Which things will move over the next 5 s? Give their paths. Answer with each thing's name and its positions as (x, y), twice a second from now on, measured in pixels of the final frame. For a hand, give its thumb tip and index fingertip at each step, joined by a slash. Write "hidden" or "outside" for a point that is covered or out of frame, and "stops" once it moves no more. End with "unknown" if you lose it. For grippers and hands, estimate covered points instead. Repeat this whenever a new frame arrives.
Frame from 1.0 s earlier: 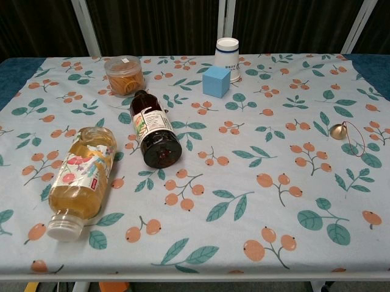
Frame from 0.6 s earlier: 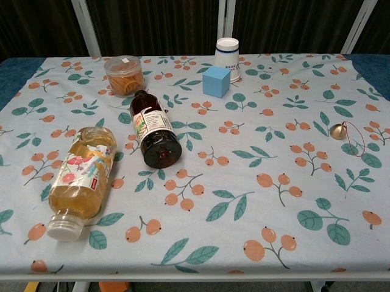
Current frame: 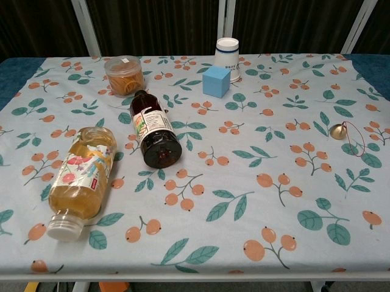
small brass bell with red string: (339, 131) (339, 131) (339, 131) (339, 131) (339, 131) (339, 131) (338, 131) (340, 124) (351, 103) (354, 100) (346, 117)
five-fingered robot hand: outside (359, 126)/(332, 91) (353, 128)/(330, 99) (346, 126)/(333, 111) (345, 125)/(338, 117) (344, 126)/(340, 121) (344, 126)/(341, 122) (347, 118)/(344, 115) (357, 97)/(354, 94) (361, 94)/(358, 91) (353, 111)/(351, 108)

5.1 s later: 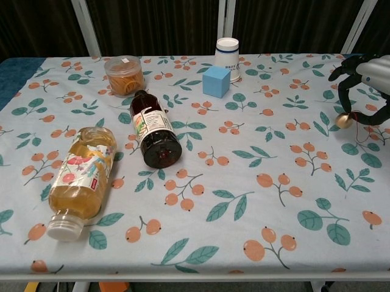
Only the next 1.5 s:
small brass bell with red string: (344, 120) (335, 128) stops
five-fingered robot hand: (352, 115)/(349, 112) (342, 122)/(338, 119) (351, 122)/(338, 100) (367, 121)/(340, 68)

